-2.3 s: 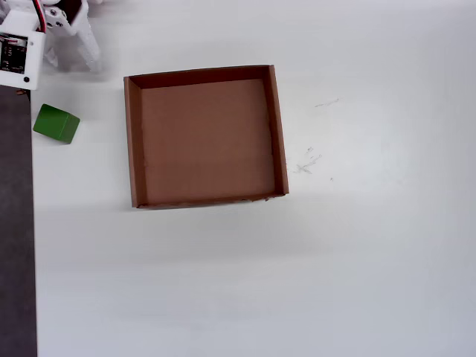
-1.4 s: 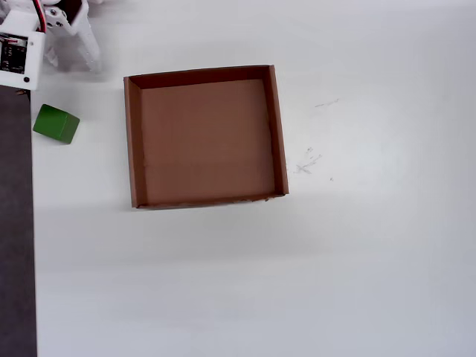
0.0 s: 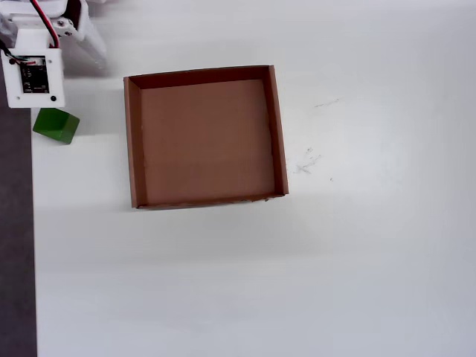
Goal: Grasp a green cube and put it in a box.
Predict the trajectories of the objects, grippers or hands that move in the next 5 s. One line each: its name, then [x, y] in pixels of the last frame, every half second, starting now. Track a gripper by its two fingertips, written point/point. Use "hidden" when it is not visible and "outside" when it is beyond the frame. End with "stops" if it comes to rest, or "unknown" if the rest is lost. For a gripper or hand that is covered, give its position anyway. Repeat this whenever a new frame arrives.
white robot gripper: [102, 67]/[60, 66] [89, 77]/[49, 80] [74, 90]/[35, 97] [58, 104]/[23, 110] [65, 124]/[28, 118] [69, 139]/[32, 125] [68, 135]/[32, 122] [75, 129]/[34, 120] [77, 143]/[36, 125] [79, 145]/[37, 126] [83, 142]/[38, 126]

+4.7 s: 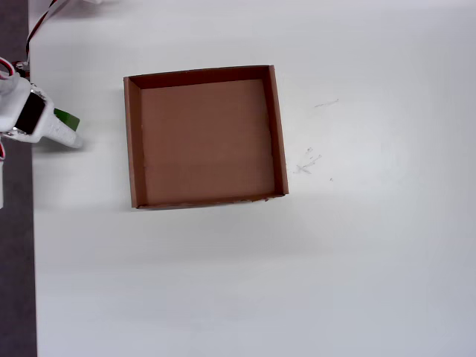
green cube: [57, 123] [57, 123] [59, 126] [58, 124] [62, 121] hidden hidden hidden hidden [167, 114] [169, 118]
white robot gripper: [80, 146]/[37, 126] [85, 140]/[39, 125] [79, 129]/[41, 123] [77, 126]/[40, 121] [83, 120]/[42, 119] [105, 105]/[64, 112] [134, 83]/[98, 100] [156, 75]/[124, 98] [170, 89]/[137, 111] [183, 103]/[151, 124] [185, 107]/[153, 127]

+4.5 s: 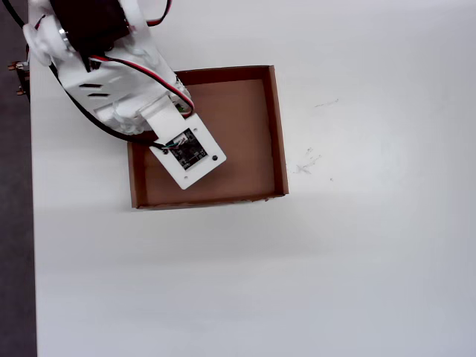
green cube: [167, 114] [169, 118] [171, 121] stops
white robot gripper: [183, 103]/[151, 124] [185, 107]/[153, 127] [187, 111]/[156, 130] [189, 111]/[156, 131] [192, 109]/[156, 131] [175, 104]/[134, 124] [127, 98]/[82, 104] [107, 66]/[65, 66] [101, 69]/[62, 62] stops

